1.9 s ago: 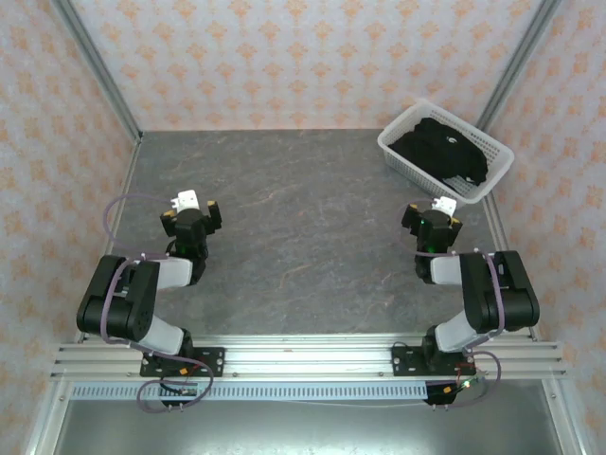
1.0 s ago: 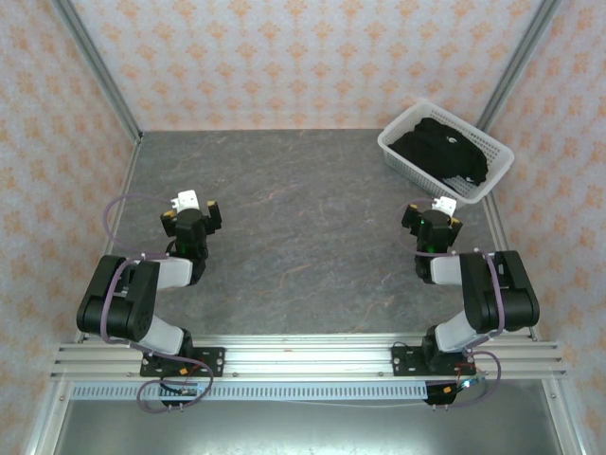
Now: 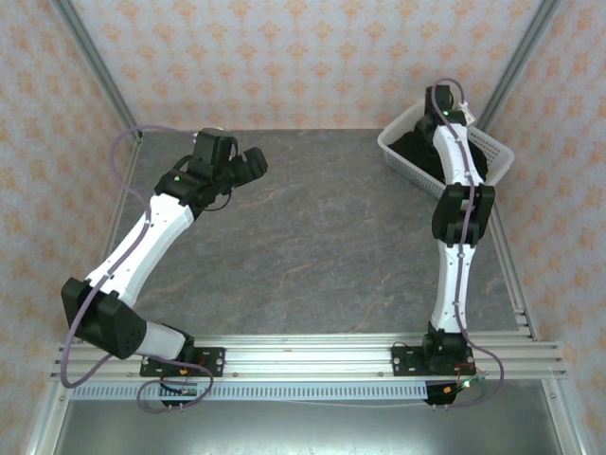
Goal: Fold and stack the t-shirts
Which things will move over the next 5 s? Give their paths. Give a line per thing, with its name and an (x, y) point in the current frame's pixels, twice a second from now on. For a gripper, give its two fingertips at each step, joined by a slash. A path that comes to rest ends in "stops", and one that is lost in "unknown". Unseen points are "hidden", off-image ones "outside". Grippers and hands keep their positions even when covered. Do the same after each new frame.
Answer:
black t-shirt with floral print: (441, 152) (440, 152) (426, 125) (394, 121) (301, 193) (265, 248) (265, 248) (264, 245) (257, 226) (249, 208) (254, 217)
robot's left gripper: (227, 173)/(257, 160) (219, 183)/(247, 170) (221, 186)/(246, 175) (218, 186)/(243, 175) (196, 194)/(224, 181) (220, 222)/(246, 213) (270, 218)/(298, 217) (276, 229)/(276, 229) (221, 189)/(222, 188) (207, 176)/(208, 176) (201, 192)/(202, 191)
robot's right gripper: (432, 127)/(451, 151) (445, 154)/(451, 175) (444, 147)/(445, 150) (423, 34)/(426, 38) (291, 177)/(310, 181) (331, 200)/(350, 206) (320, 233)/(337, 240) (322, 236)/(323, 236) (343, 193)/(343, 194) (372, 155)/(372, 155) (388, 156)/(388, 156)

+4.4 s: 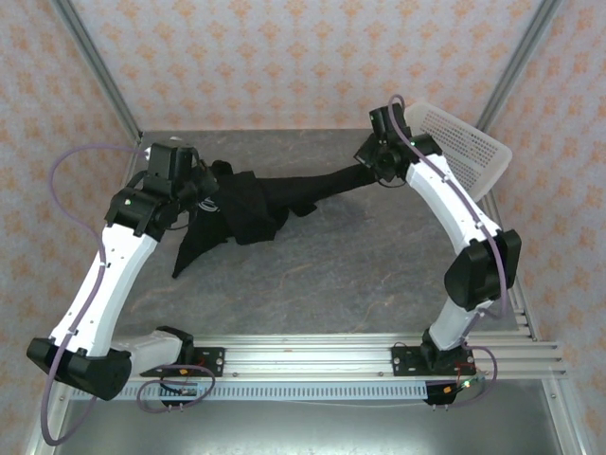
black t-shirt with floral print: (248, 207) (253, 215) (258, 224) (263, 232) (265, 234) (266, 235) (269, 222) (274, 200) (279, 178) (289, 225) (300, 244)
robot's left gripper: (205, 178)/(206, 178) (204, 189)/(205, 188) (166, 220)/(181, 208) (238, 260)/(267, 254) (275, 274)/(301, 276) (277, 282)/(287, 283) (253, 268)/(253, 268) (180, 174)/(180, 173) (130, 102)/(131, 101) (201, 269)/(201, 269) (201, 275)/(201, 275)
robot's right gripper: (369, 160)/(369, 160) (388, 155)/(388, 155) (352, 186)/(352, 187) (355, 197)/(355, 197) (360, 204)/(361, 204) (360, 205)/(361, 205) (364, 203)/(364, 203) (365, 150)/(365, 150) (387, 107)/(387, 107) (392, 278)/(394, 280) (400, 259)/(414, 278)

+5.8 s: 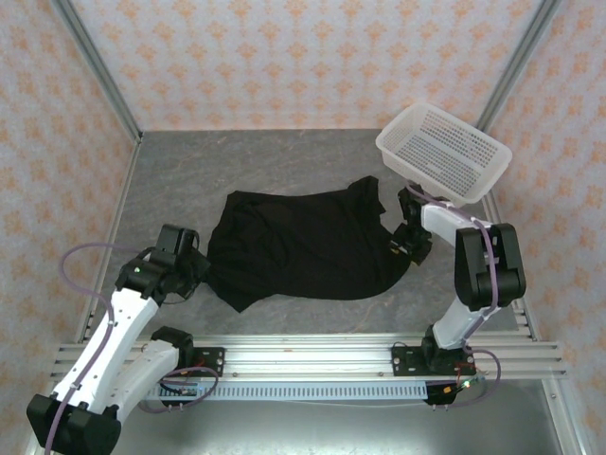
black t-shirt with floral print: (300, 244) (291, 210) (283, 177) (272, 163) (259, 160) (246, 157) (249, 191) (263, 213) (272, 219) (277, 221) (280, 228)
robot's left gripper: (201, 270)/(201, 270) (193, 230)/(194, 229) (100, 118)/(101, 117) (100, 45)/(100, 44) (84, 12)/(84, 12) (109, 101)/(110, 101) (199, 285)/(199, 285) (200, 296)/(200, 296) (193, 308)/(194, 308) (173, 302)/(173, 301) (181, 307)/(181, 306)
robot's right gripper: (399, 252)/(412, 260) (402, 207)/(402, 208) (435, 118)/(435, 118) (399, 59)/(399, 60) (390, 20)/(390, 21) (386, 56)/(386, 56) (377, 221)/(377, 221) (399, 260)/(400, 260) (402, 267)/(402, 267) (409, 266)/(409, 267) (411, 284)/(411, 284)

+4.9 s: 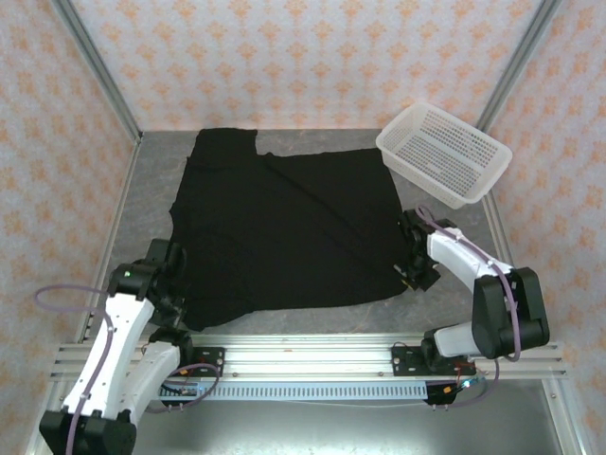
black t-shirt with floral print: (280, 229) (281, 221) (282, 212) (282, 208) (281, 206) stops
robot's left gripper: (180, 312)/(180, 311) (173, 260)/(173, 259) (176, 232)/(176, 232) (180, 214)/(181, 214) (183, 208)/(183, 207) (184, 201)/(184, 201) (181, 199)/(186, 196) (152, 241)/(174, 223) (171, 278)/(182, 261) (177, 276)/(183, 265) (169, 263)/(169, 262)
robot's right gripper: (411, 285)/(411, 285) (409, 259)/(409, 259) (404, 242)/(404, 243) (402, 231)/(402, 231) (399, 226)/(400, 226) (398, 220)/(398, 220) (396, 215)/(397, 216) (404, 212)/(418, 225) (398, 244)/(411, 259) (397, 243)/(406, 254) (405, 244)/(405, 244)

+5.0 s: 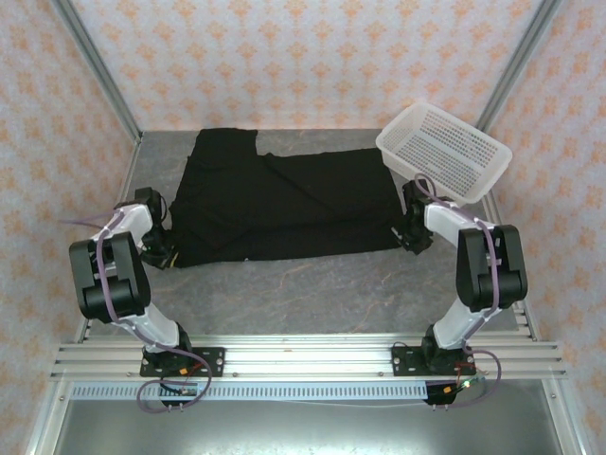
black t-shirt with floral print: (280, 202) (282, 222) (282, 230) (282, 230) (282, 230) (282, 230) (282, 230) (283, 229) (282, 229) (282, 229) (279, 235)
robot's left gripper: (169, 263)/(169, 262) (161, 280)/(161, 279) (157, 267)/(173, 252) (206, 284)/(215, 268) (214, 268)/(214, 267) (224, 228)/(224, 227) (244, 215)/(245, 215) (248, 208)/(249, 207) (213, 203)/(234, 194) (172, 262)/(181, 254) (174, 299)/(177, 294)
robot's right gripper: (405, 243)/(405, 244) (411, 273)/(411, 273) (407, 266)/(421, 278) (369, 236)/(384, 249) (368, 237)/(381, 248) (368, 237)/(381, 248) (368, 238)/(381, 249) (372, 239)/(384, 250) (372, 241)/(384, 252) (388, 243)/(398, 252) (395, 258)/(405, 266)

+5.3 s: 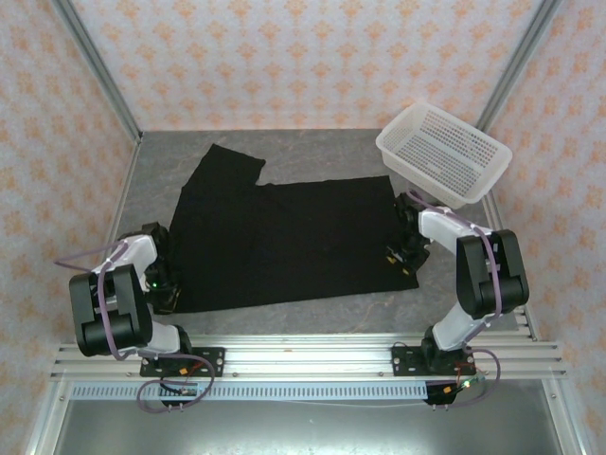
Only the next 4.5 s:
black t-shirt with floral print: (277, 239) (277, 239) (277, 240) (265, 256) stops
robot's left gripper: (169, 308)/(171, 303) (180, 257)/(183, 251) (193, 270)/(197, 266) (174, 288)/(178, 283) (182, 199)/(194, 189) (190, 164)/(203, 155) (190, 166)/(205, 153) (196, 168)/(208, 159) (204, 172)/(208, 169) (218, 175)/(218, 175)
robot's right gripper: (396, 262)/(406, 270) (401, 252)/(412, 262) (387, 265)/(396, 272) (379, 284)/(389, 293) (377, 221)/(390, 232) (367, 186)/(382, 195) (367, 183)/(381, 193) (365, 184)/(379, 194) (368, 185)/(382, 195) (374, 195)/(386, 204)

